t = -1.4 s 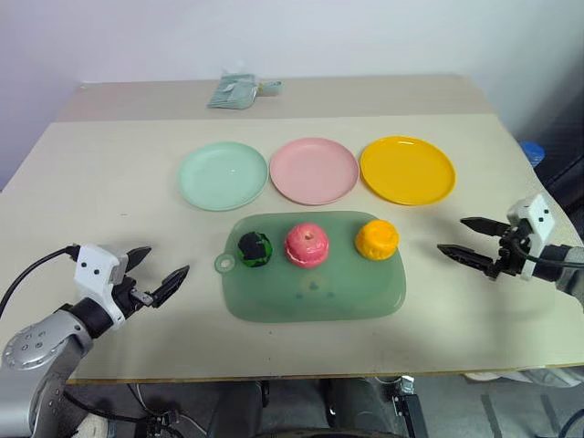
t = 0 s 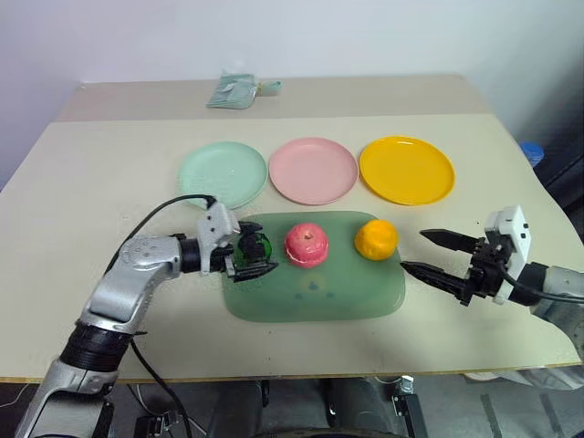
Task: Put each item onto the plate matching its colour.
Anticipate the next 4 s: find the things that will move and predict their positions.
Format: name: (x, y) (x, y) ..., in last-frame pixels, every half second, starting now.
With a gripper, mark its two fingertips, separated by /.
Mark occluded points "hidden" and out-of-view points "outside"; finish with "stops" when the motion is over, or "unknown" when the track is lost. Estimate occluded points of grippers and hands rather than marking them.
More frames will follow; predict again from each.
green and black ball: (255, 249) (218, 200) (202, 178) (199, 181) stops
pink apple: (307, 245) (307, 245) (307, 232) (309, 201) (310, 170) stops
yellow-orange fruit: (377, 239) (377, 239) (377, 239) (377, 239) (377, 239) (373, 240) (369, 234) (395, 165) (395, 167)
left gripper: (263, 226)/(278, 264) (223, 186)/(243, 203) (210, 176)/(234, 190) (218, 207)/(243, 229) (226, 237)/(253, 269) (254, 251)/(277, 290) (281, 257)/(300, 301) (265, 241)/(288, 279) (153, 220)/(195, 237)
right gripper: (419, 232)/(400, 263) (401, 219)/(382, 255) (369, 202)/(350, 236) (345, 176)/(325, 202) (321, 151)/(299, 168) (348, 184)/(328, 208) (379, 218)/(359, 246) (400, 149)/(379, 167) (445, 176)/(413, 197)

